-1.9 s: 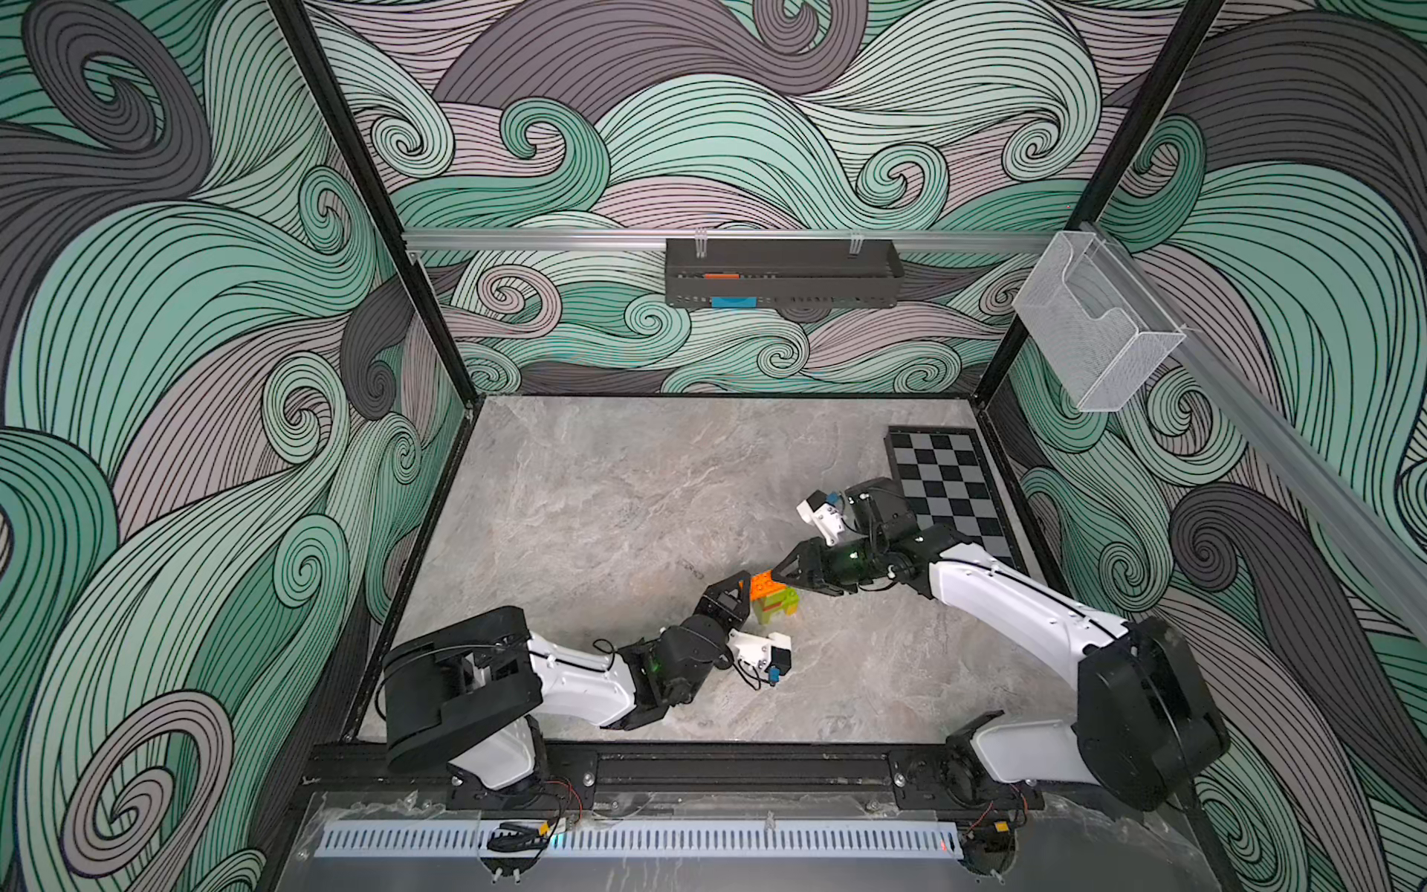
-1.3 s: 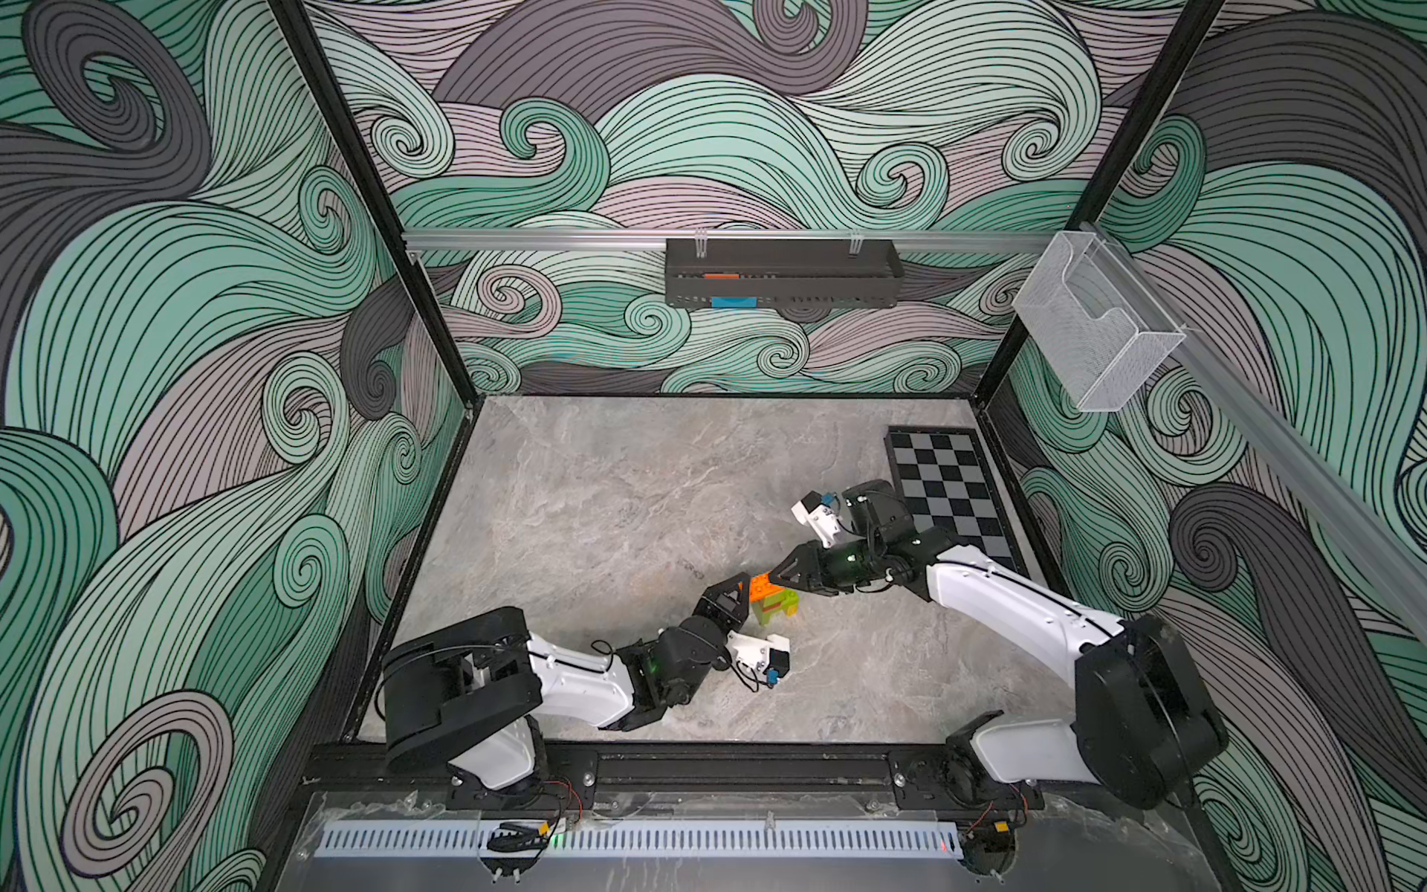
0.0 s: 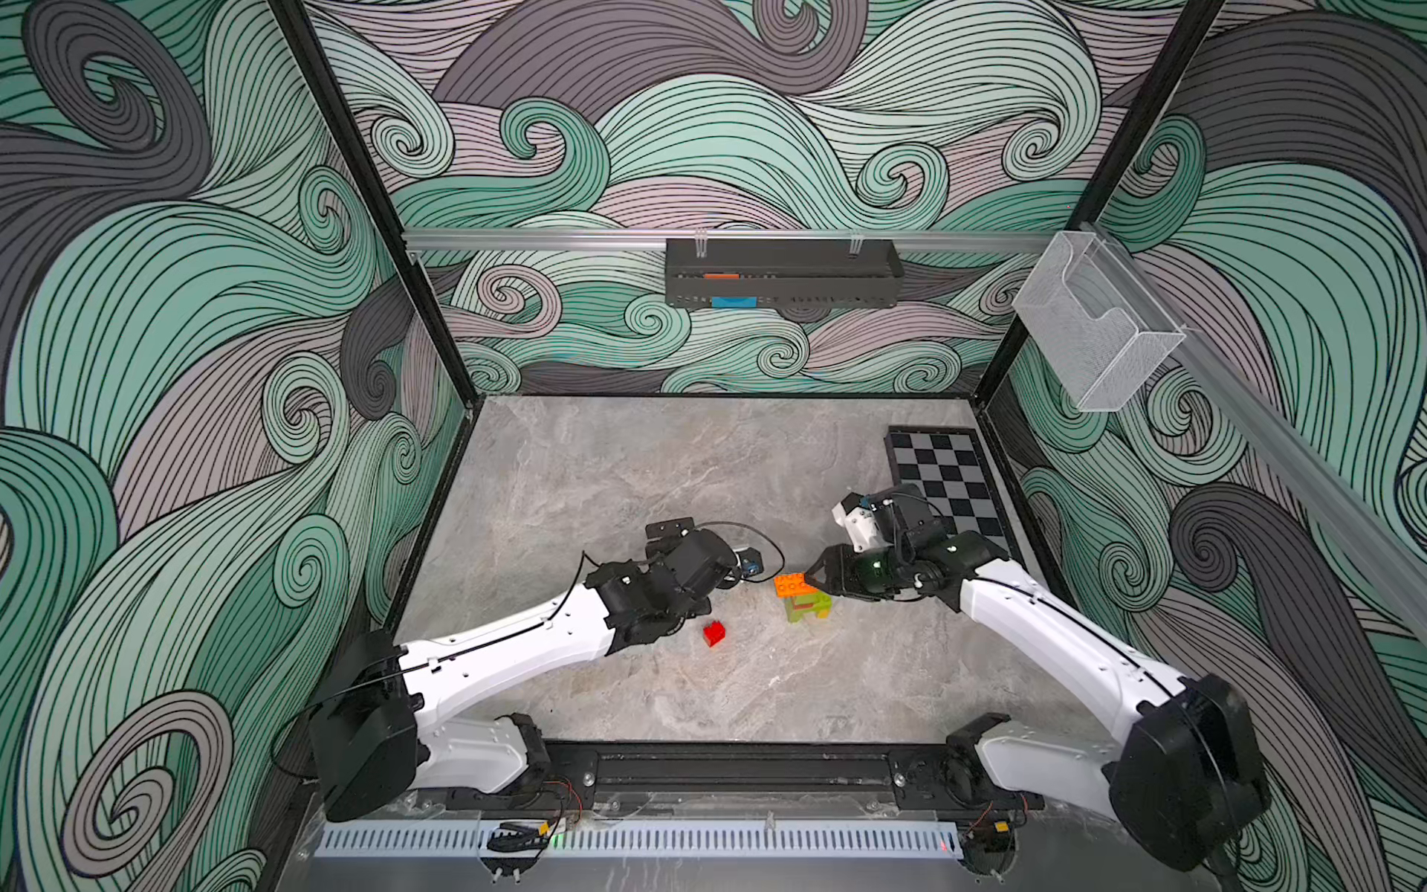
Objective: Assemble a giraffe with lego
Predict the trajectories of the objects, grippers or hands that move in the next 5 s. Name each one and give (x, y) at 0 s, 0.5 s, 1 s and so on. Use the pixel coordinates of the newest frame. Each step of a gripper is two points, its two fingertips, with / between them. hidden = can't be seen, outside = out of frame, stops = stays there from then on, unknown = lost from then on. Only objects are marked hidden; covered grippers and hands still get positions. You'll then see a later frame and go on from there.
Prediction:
small red lego brick: (713, 633) hidden hidden hidden hidden hidden (758, 533) (757, 530) (759, 532) (788, 549) (812, 562)
robot's left gripper: (679, 524)/(692, 582) (684, 602)/(708, 649) (695, 619)/(715, 650) (709, 625)/(713, 629) (712, 533)/(714, 546) (749, 545)/(744, 552) (754, 534)/(750, 540) (754, 533)/(750, 539) (753, 534)/(748, 540) (741, 527)/(726, 555) (667, 484)/(695, 546)
robot's right gripper: (807, 575)/(826, 579) (839, 556)/(863, 560) (849, 575)/(883, 577) (846, 586)/(885, 588) (832, 557)/(861, 562) (777, 542)/(799, 529) (749, 552)/(772, 531) (751, 550)/(769, 532) (749, 548)/(761, 537) (774, 546)/(785, 537) (815, 576)/(832, 573)

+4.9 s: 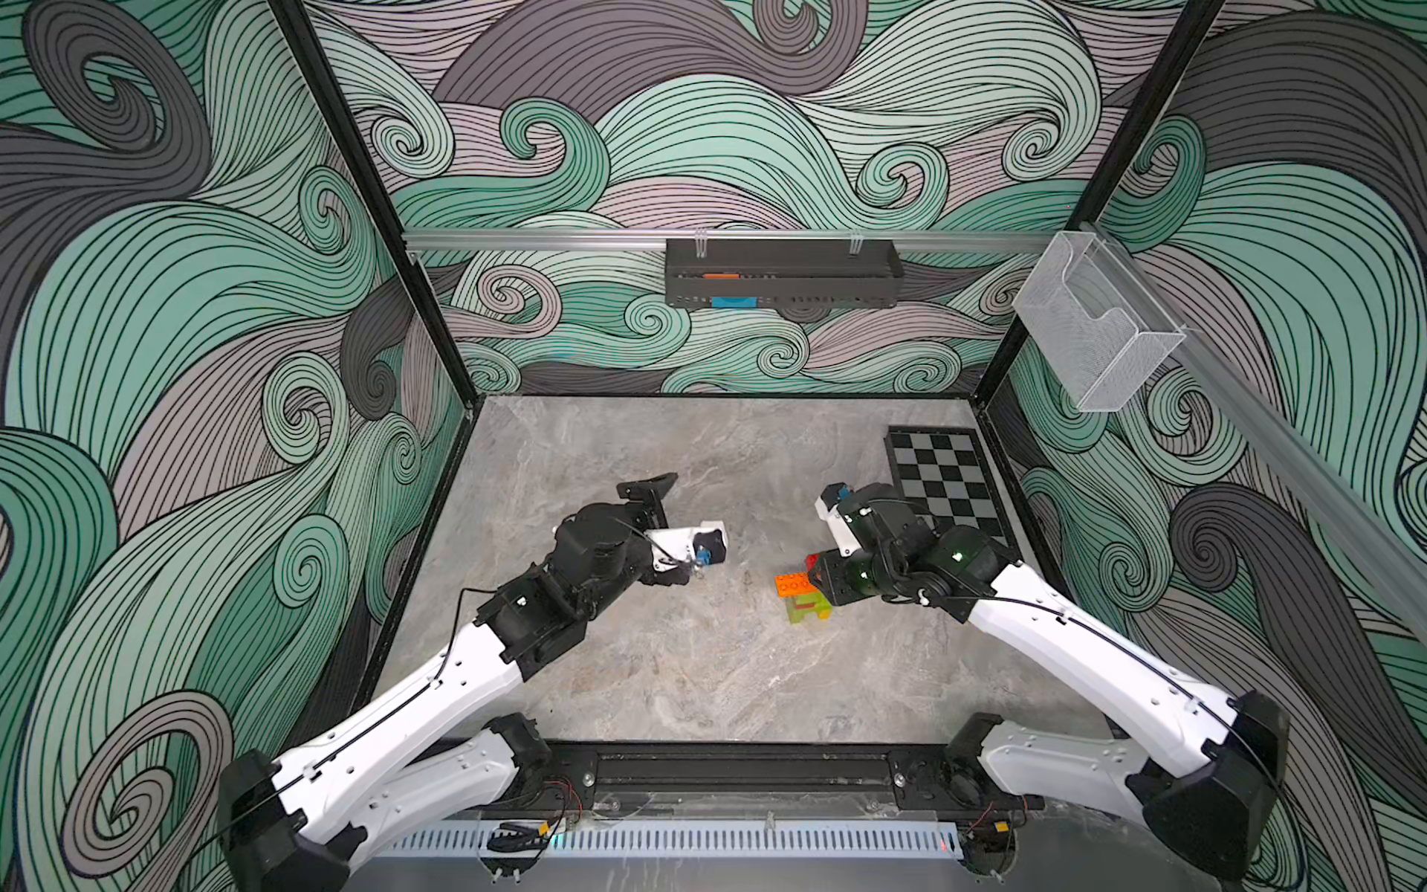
robot's left gripper: (675, 477)/(693, 539) (669, 547)/(707, 597) (674, 564)/(715, 606) (668, 561)/(711, 600) (670, 561)/(713, 599) (670, 561)/(713, 599) (674, 557)/(717, 594) (675, 558)/(718, 594) (675, 558)/(718, 594) (675, 558)/(718, 594) (688, 564)/(730, 595)
robot's right gripper: (812, 572)/(828, 568) (810, 580)/(827, 577) (802, 578)/(818, 575) (796, 580)/(813, 577) (799, 584)/(816, 581) (802, 588)/(819, 585) stops

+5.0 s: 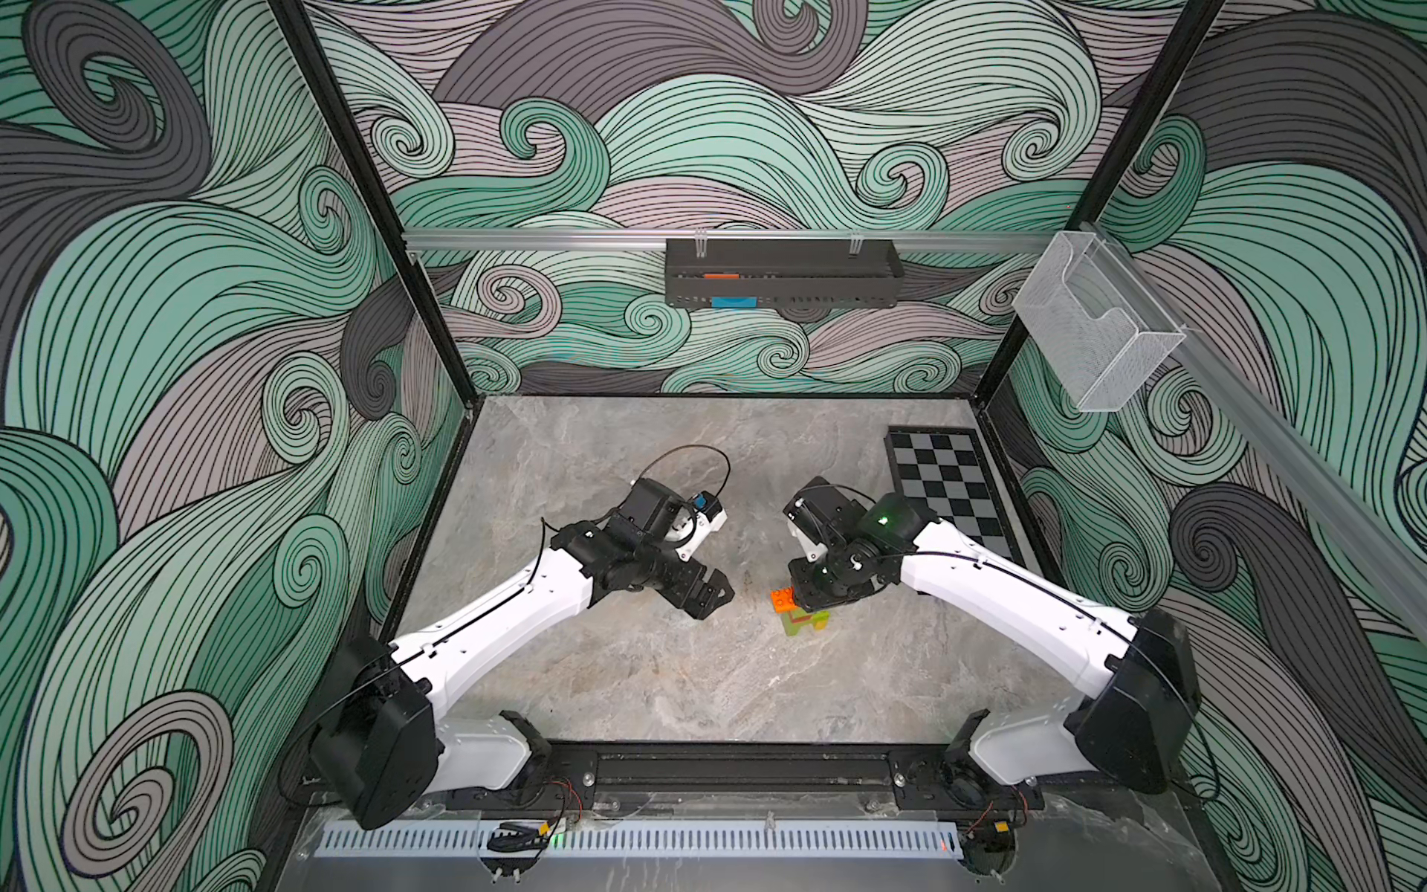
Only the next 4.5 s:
small red lego brick: hidden hidden hidden (798, 595) (795, 592) (788, 573) (785, 559) stops
robot's left gripper: (688, 564)/(730, 595) (694, 565)/(736, 593) (685, 556)/(728, 581) (668, 551)/(711, 573) (667, 548)/(709, 570) (656, 540)/(699, 560) (629, 528)/(674, 543) (567, 522)/(621, 534) (521, 518)/(573, 516) (530, 521)/(580, 519)
robot's right gripper: (796, 598)/(813, 594) (802, 615)/(832, 608) (796, 594)/(828, 588) (798, 590)/(814, 586) (799, 592)/(814, 589) (790, 571)/(805, 568) (767, 510)/(792, 507) (828, 507)/(877, 500) (879, 518)/(934, 513) (878, 526)/(930, 525)

